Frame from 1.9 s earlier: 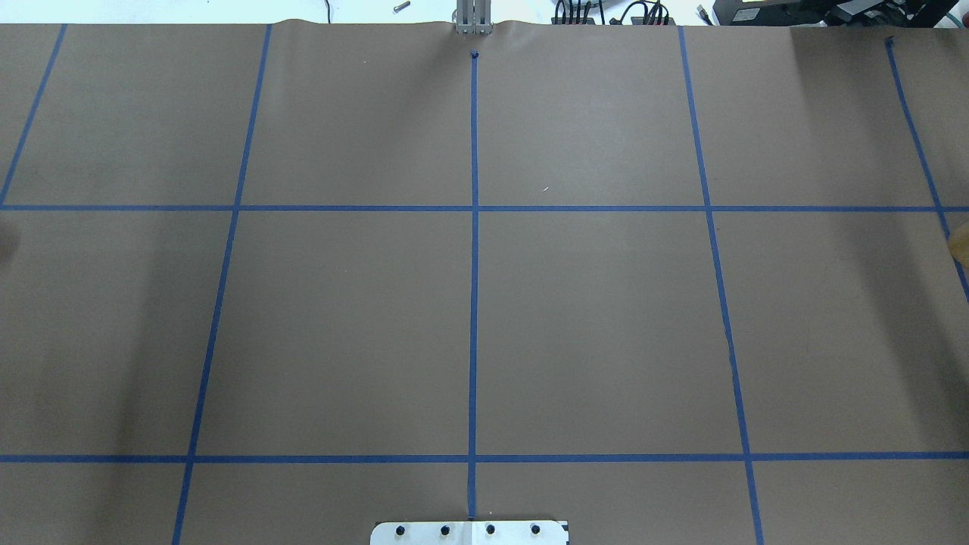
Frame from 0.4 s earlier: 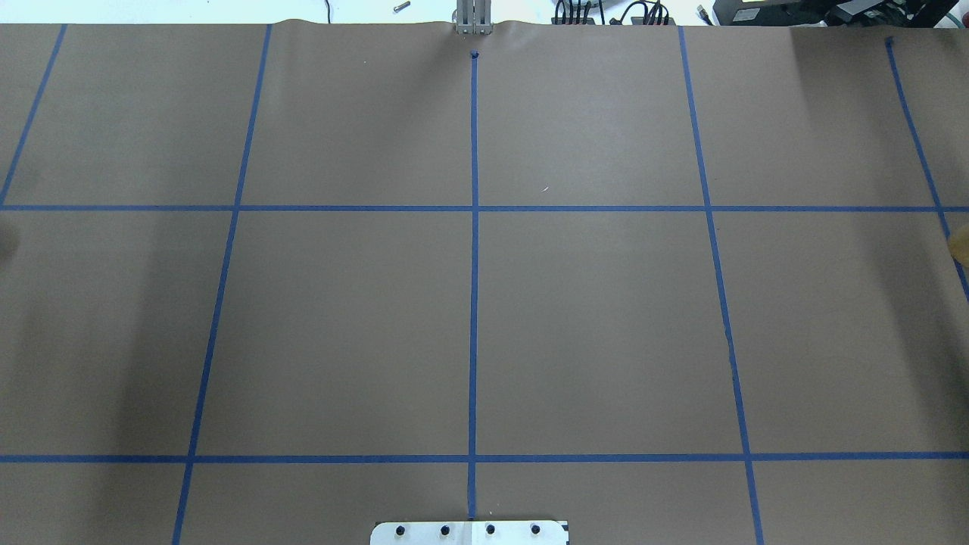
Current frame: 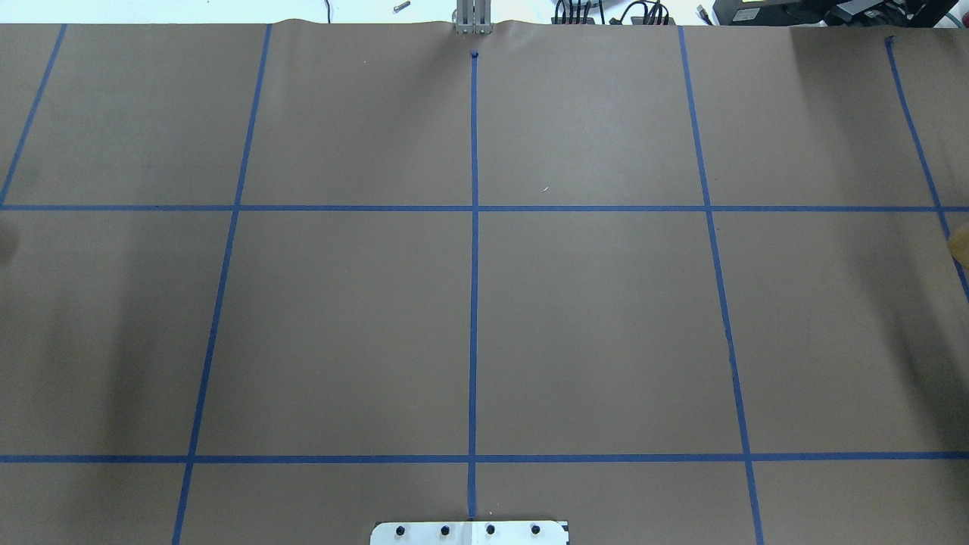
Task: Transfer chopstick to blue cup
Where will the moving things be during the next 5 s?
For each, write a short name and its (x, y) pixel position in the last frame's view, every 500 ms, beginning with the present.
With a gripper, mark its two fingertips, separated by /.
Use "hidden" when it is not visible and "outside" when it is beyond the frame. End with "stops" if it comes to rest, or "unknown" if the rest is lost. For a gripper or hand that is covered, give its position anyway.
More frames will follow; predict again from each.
blue cup: hidden hidden hidden hidden hidden hidden hidden (74, 139) (199, 160) (377, 202) (454, 256)
left gripper: outside outside outside outside outside outside outside (36, 130)/(30, 139) (166, 154)/(160, 163) (353, 200)/(345, 209) (437, 255)/(429, 264)

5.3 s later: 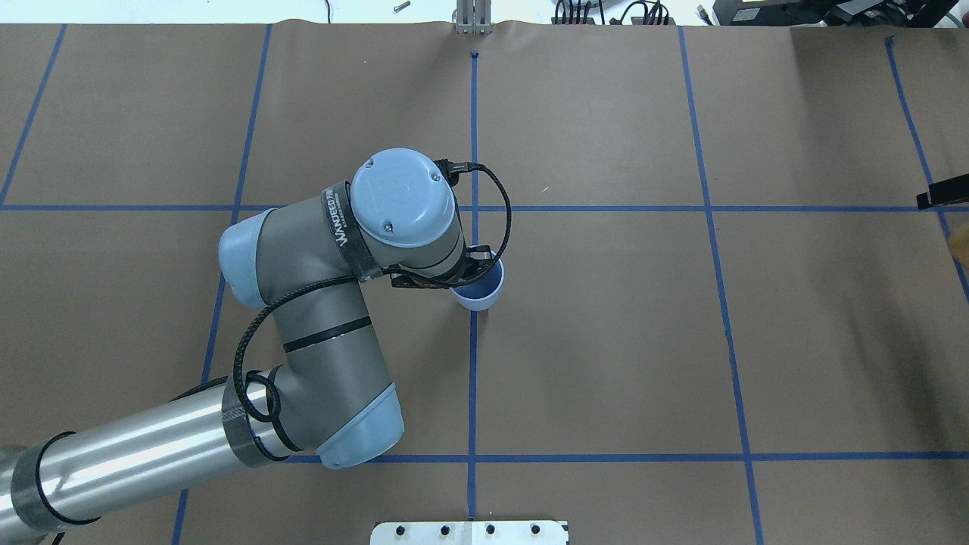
left gripper: (462, 282)/(453, 289) (449, 263)/(430, 276) (435, 245)/(407, 263) (425, 232)/(391, 253) outside outside outside outside outside outside outside

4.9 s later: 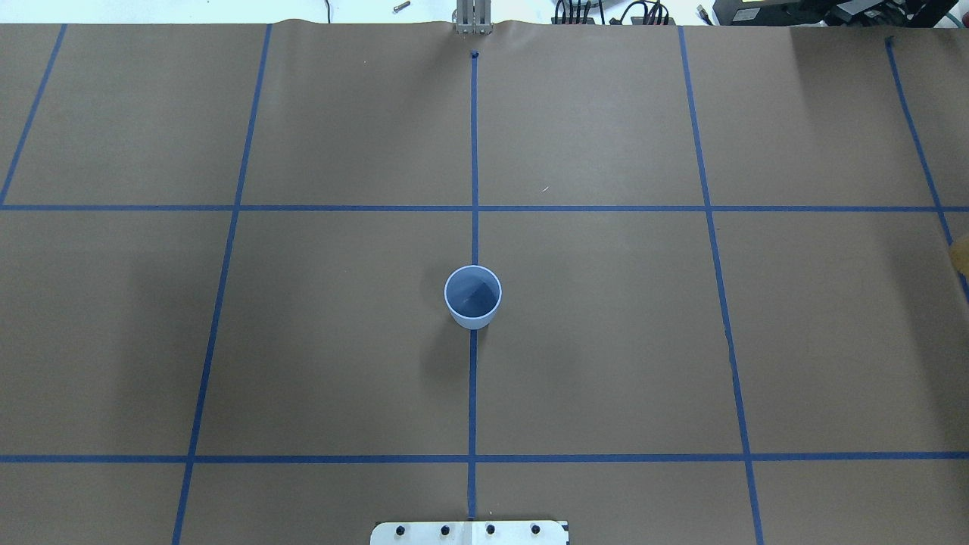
pink chopstick: hidden hidden hidden (930, 118) (763, 128) (615, 156) (522, 220) (503, 251) (496, 267) stops
right gripper: outside outside outside outside (784, 56)/(796, 62) (652, 86)/(664, 92) (548, 156)/(560, 163) (521, 197)/(533, 202) (508, 217)/(522, 223) (504, 196)/(549, 209) (585, 122)/(648, 131)

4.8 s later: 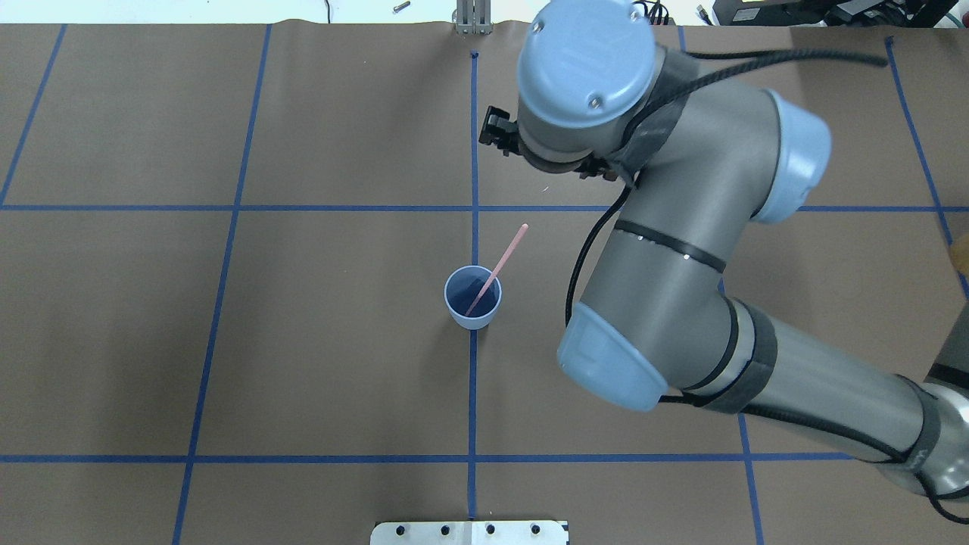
right gripper: (519, 159)/(574, 173) (670, 75)/(745, 76) (863, 89)/(934, 93) outside outside outside outside outside outside outside outside

